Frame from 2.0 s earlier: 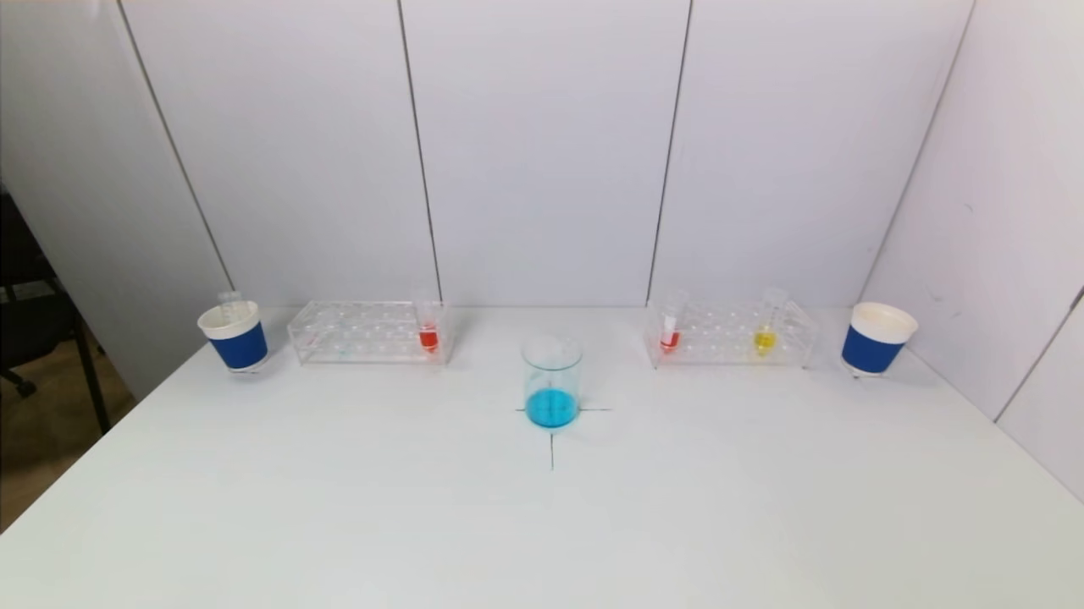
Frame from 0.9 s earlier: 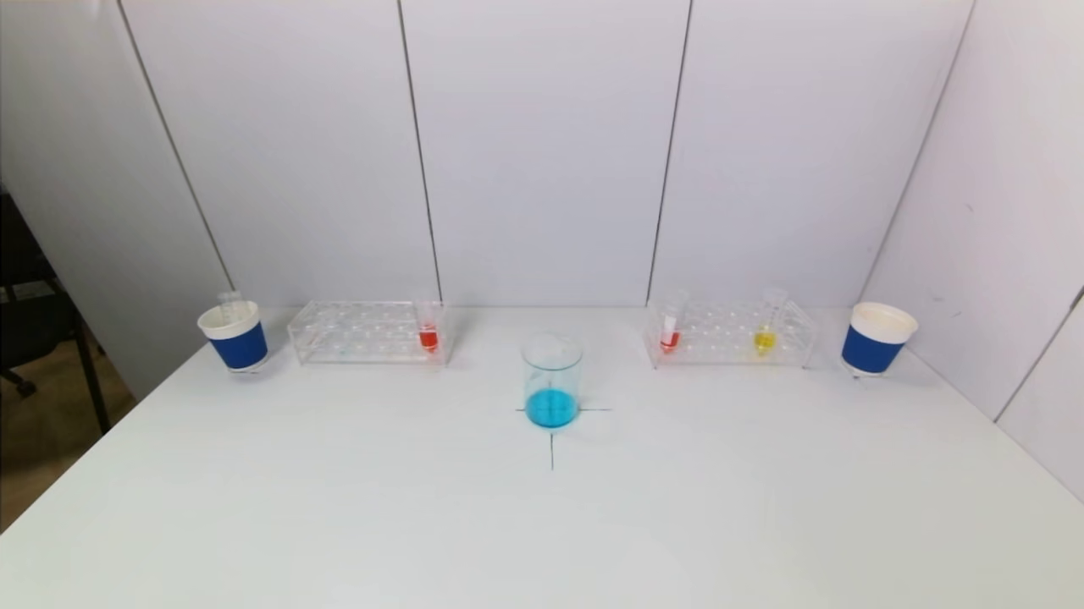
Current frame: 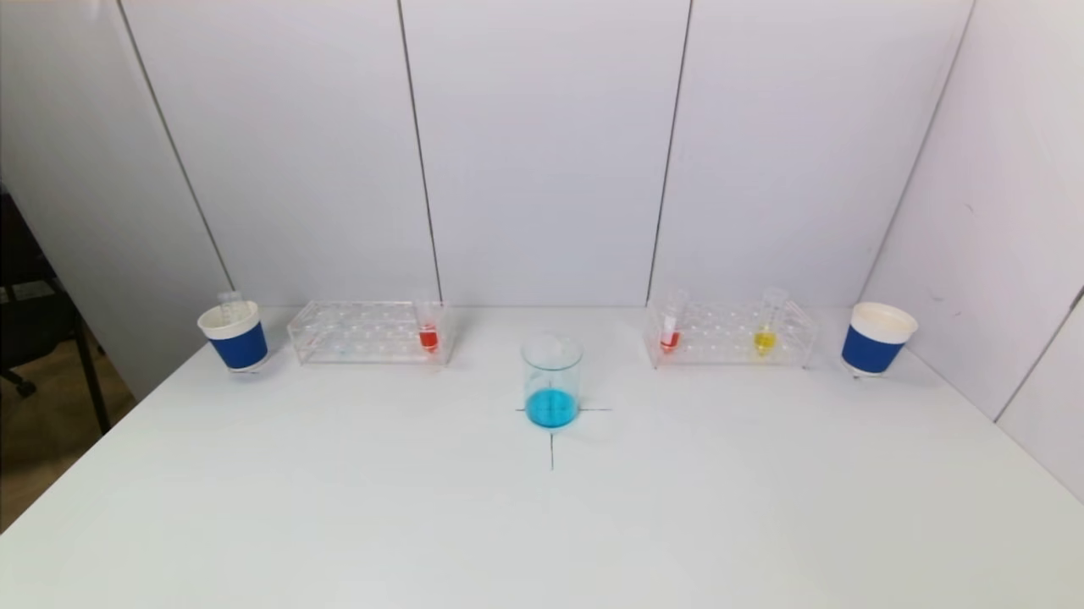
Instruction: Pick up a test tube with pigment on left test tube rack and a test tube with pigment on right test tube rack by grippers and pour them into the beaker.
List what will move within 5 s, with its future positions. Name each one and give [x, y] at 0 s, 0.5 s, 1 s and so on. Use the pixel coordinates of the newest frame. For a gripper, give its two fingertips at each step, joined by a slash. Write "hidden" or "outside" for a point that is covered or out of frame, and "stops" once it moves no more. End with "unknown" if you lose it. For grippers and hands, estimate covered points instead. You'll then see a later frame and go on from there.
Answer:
robot's right gripper: outside outside outside outside outside outside outside outside outside outside [951, 236]/[1061, 244]

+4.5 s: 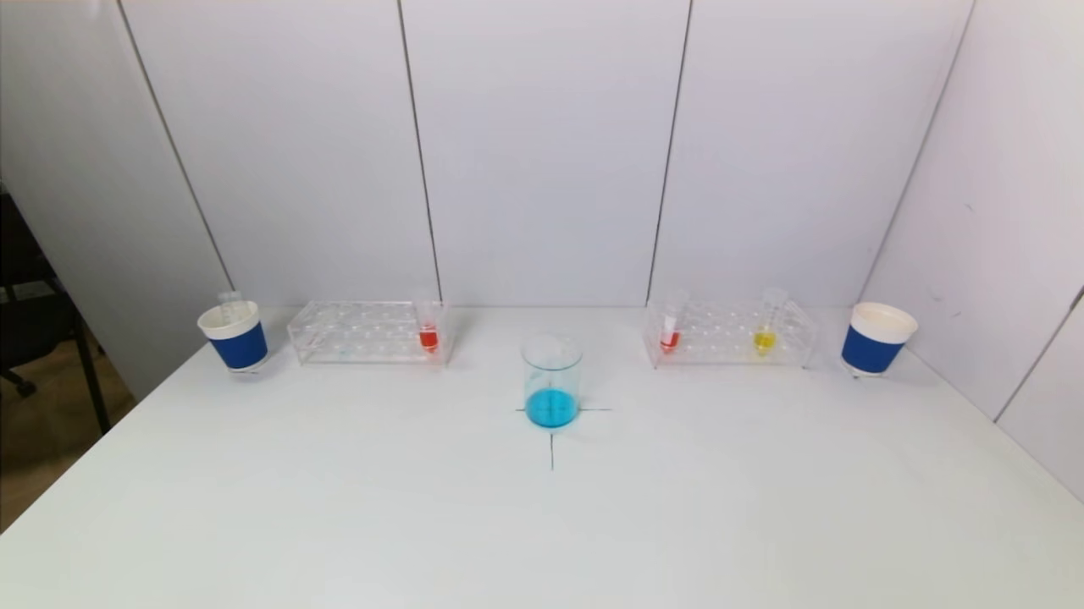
robot's right gripper: outside [938, 236]/[1046, 243] [830, 244]/[914, 250] [787, 262]/[863, 267] [772, 276]/[845, 282] [763, 281]/[832, 287] [755, 287]/[822, 293] [750, 285]/[815, 291] [748, 286]/[813, 291] stops

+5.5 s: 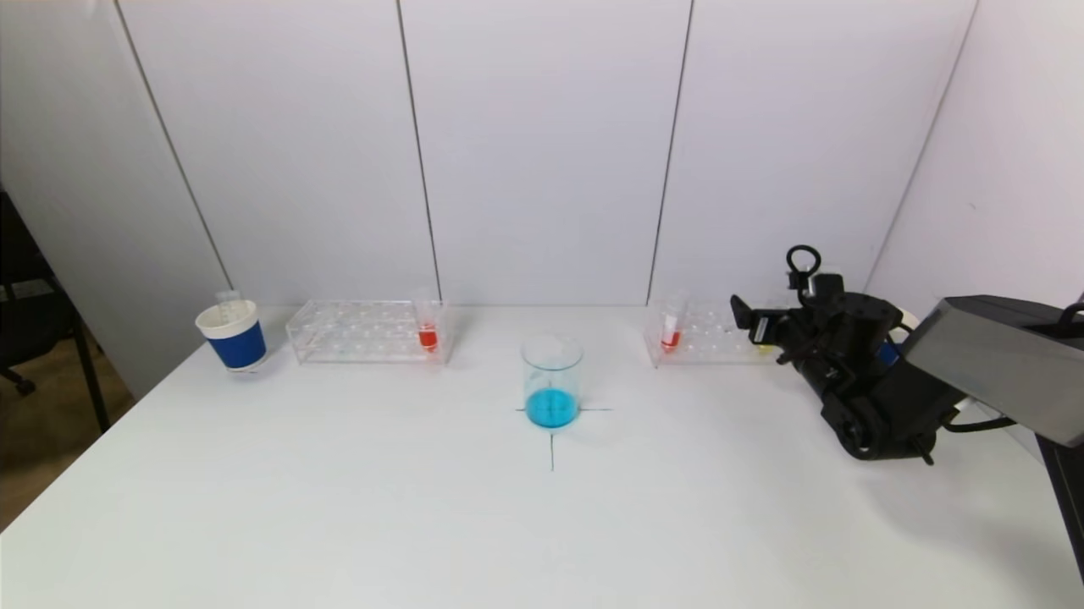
test tube with yellow pigment: [769, 323] [769, 323] [772, 323] [772, 323] [775, 319] [783, 301] [796, 274] [815, 221] [780, 140] [712, 126] [639, 161]
robot's right gripper: [743, 292]/[806, 296] [744, 291]/[808, 295] [763, 293]/[788, 295] [766, 294]/[784, 295] [768, 290]/[786, 291] [779, 272]/[798, 273] [790, 247]/[810, 248] [807, 189]/[829, 190] [775, 107]/[797, 104] [679, 73]/[701, 63] [609, 132]/[623, 115]

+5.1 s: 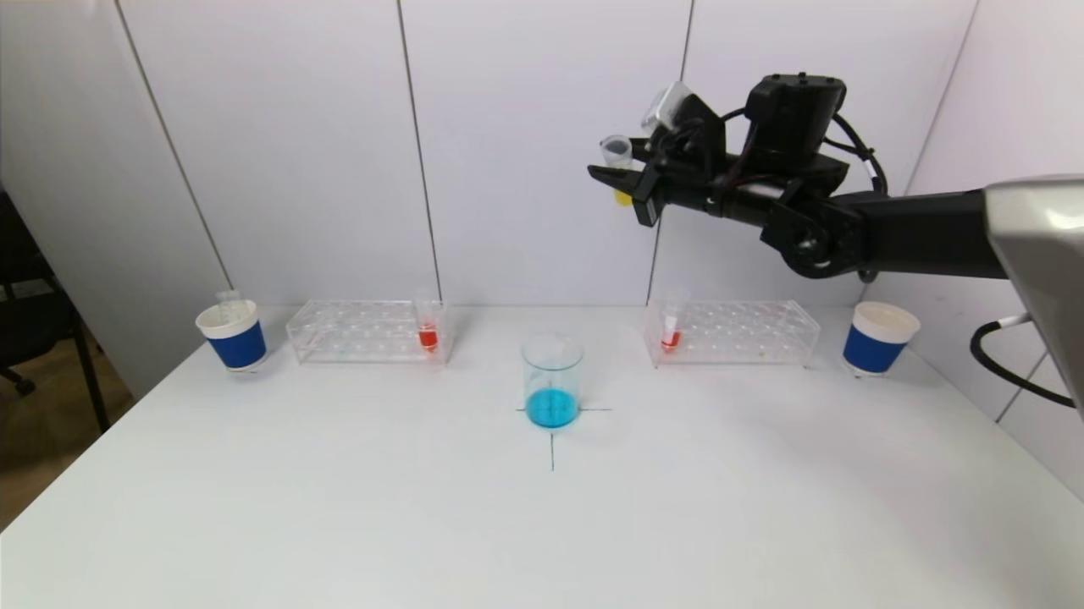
test tube with yellow pigment: [620, 171] [588, 217] [569, 244] [565, 262] [564, 275] [565, 280] [566, 282] [566, 285] [566, 283] stops
robot's right gripper: [597, 152]/[610, 134] [565, 215]/[573, 195] [548, 240]/[553, 220] [542, 261]/[545, 241] [541, 275]/[544, 254] [545, 282]/[546, 262] [545, 280]/[545, 261] [544, 285]/[544, 267] [546, 280]/[545, 262] [548, 272]/[547, 256] [547, 270]/[545, 254]

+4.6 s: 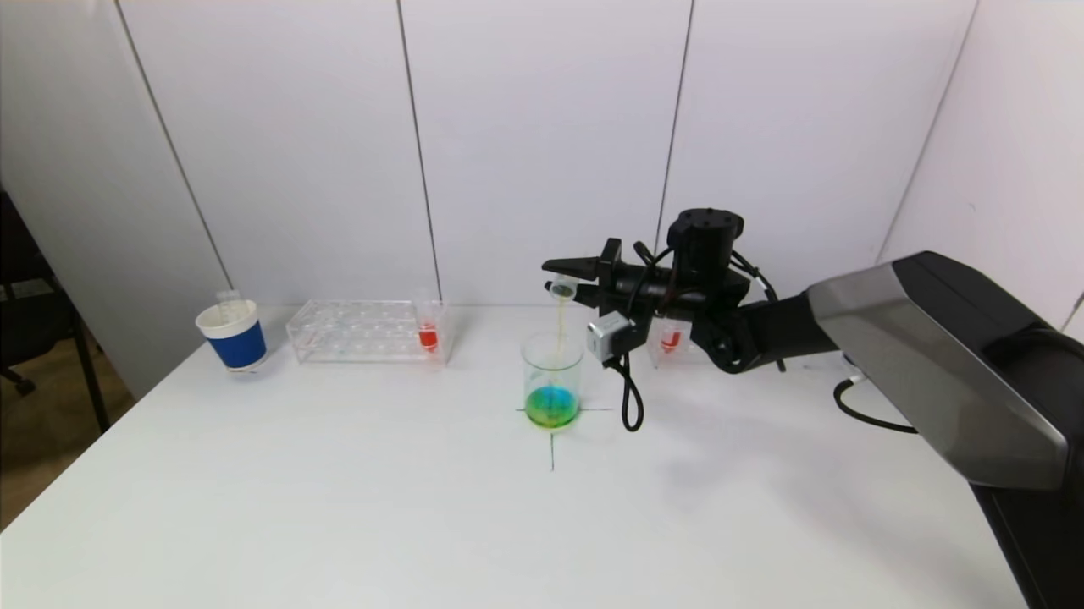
test tube with yellow pigment: [567, 279] [567, 276] [567, 276] [595, 245] [622, 215] [654, 186] [763, 189] [872, 193] [906, 220] [905, 247] [897, 270]
robot's right gripper: [548, 273]/[546, 257] [547, 270]/[545, 254] [548, 269]/[546, 253] [550, 269]/[550, 250] [568, 216]/[577, 196] [629, 164]/[646, 153] [730, 138]/[750, 133] [855, 154]/[877, 154] [899, 186]/[921, 187] [900, 213]/[922, 215] [890, 237]/[911, 240]

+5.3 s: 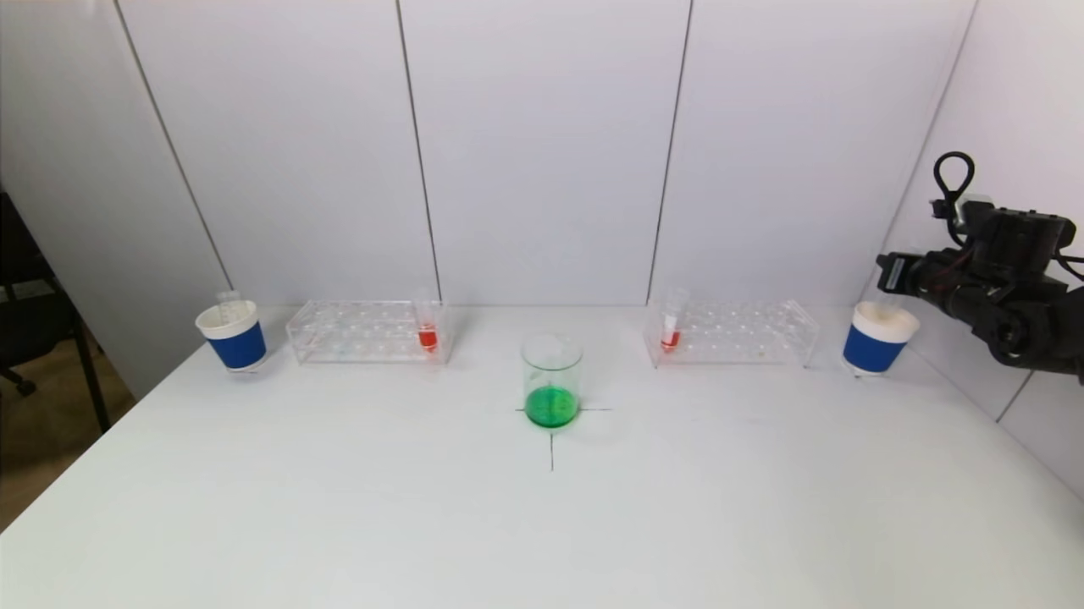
test tube with yellow pigment: [891, 286] [885, 300] [882, 308] [880, 316] [876, 322] [870, 327] stops
robot's right gripper: [887, 251]/[908, 253] [883, 266]/[903, 268] [879, 279]/[899, 282] [878, 284]/[898, 287] [874, 284]/[902, 287] [859, 278]/[928, 287] [876, 238]/[955, 245] [915, 246]/[1014, 250] [1011, 373]/outside outside outside

